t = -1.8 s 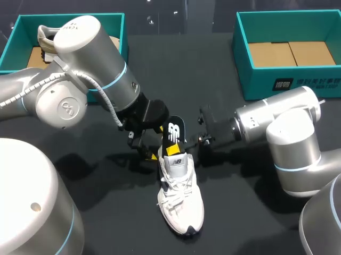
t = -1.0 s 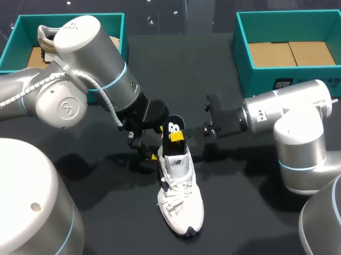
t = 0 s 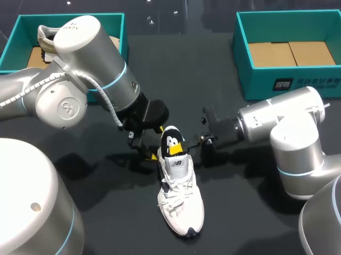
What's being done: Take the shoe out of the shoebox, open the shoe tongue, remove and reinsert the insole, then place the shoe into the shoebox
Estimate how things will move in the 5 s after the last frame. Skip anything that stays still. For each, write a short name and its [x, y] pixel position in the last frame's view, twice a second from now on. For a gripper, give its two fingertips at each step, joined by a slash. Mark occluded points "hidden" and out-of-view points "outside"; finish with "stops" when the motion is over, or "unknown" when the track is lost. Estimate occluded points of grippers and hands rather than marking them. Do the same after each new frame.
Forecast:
robot's right gripper: [170, 152]/[170, 153] [167, 146]/[169, 146] [167, 142]/[170, 141] [168, 142]/[169, 142] [168, 154]/[168, 154] [166, 147]/[170, 147] [167, 141]/[171, 140] [168, 144]/[168, 144] [169, 155]/[169, 155] [165, 146]/[170, 145] [165, 144]/[174, 142]

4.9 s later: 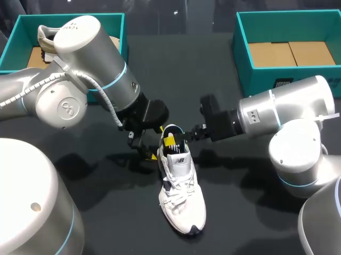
robot's left gripper: [160, 135]/[154, 159] [160, 135]/[154, 159] [160, 135]/[154, 159] [160, 135]/[154, 159] [160, 135]/[154, 159] [160, 136]/[154, 160] [156, 132]/[148, 155] [147, 127]/[135, 149] [131, 115]/[114, 135] [113, 99]/[92, 116] [106, 92]/[85, 108]
robot's right gripper: [164, 143]/[173, 141] [170, 145]/[173, 144] [171, 154]/[171, 154] [170, 154]/[171, 154] [168, 144]/[174, 144] [168, 140]/[176, 140] [175, 139]/[182, 138] [187, 139]/[194, 139] [208, 135]/[215, 136] [224, 124]/[224, 124] [221, 118]/[222, 118]

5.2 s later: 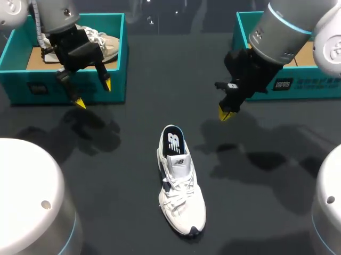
robot's right gripper: [220, 118]/[220, 118] [196, 123]/[196, 123] [188, 126]/[188, 126] [180, 131]/[180, 131] [175, 134]/[175, 134] [172, 132]/[172, 132] [174, 142]/[174, 142] [177, 152]/[177, 152] [174, 165]/[174, 165] [177, 156]/[177, 156] [181, 150]/[181, 150]

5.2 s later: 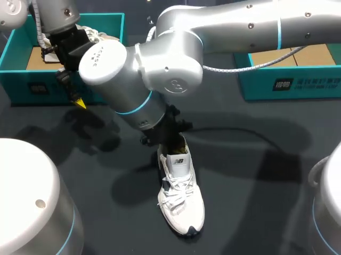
robot's right gripper: [181, 152]/[181, 152] [184, 153]/[184, 153] [184, 159]/[184, 159] [175, 155]/[175, 155] [184, 151]/[184, 151] [188, 155]/[188, 155] [180, 160]/[180, 160] [176, 158]/[176, 158] [172, 146]/[172, 146] [176, 145]/[176, 145] [178, 144]/[178, 144]

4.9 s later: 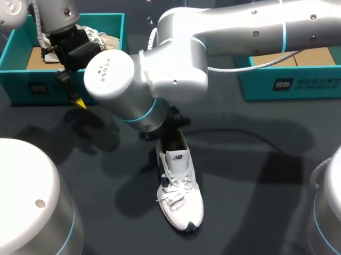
robot's right gripper: [177, 142]/[177, 142] [178, 156]/[178, 156] [180, 170]/[180, 170] [178, 146]/[178, 146] [177, 154]/[177, 154] [179, 164]/[179, 164] [180, 147]/[180, 147] [178, 143]/[178, 143] [175, 159]/[175, 159] [176, 152]/[176, 152] [175, 137]/[175, 137]

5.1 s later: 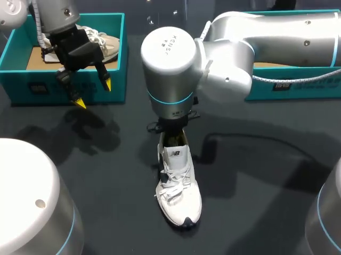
robot's right gripper: [174, 137]/[174, 137] [170, 150]/[170, 150] [173, 161]/[173, 161] [174, 145]/[174, 145] [172, 154]/[172, 154] [175, 162]/[175, 162] [176, 144]/[176, 144] [172, 143]/[172, 143] [170, 161]/[170, 161] [174, 165]/[174, 165] [179, 155]/[179, 155]

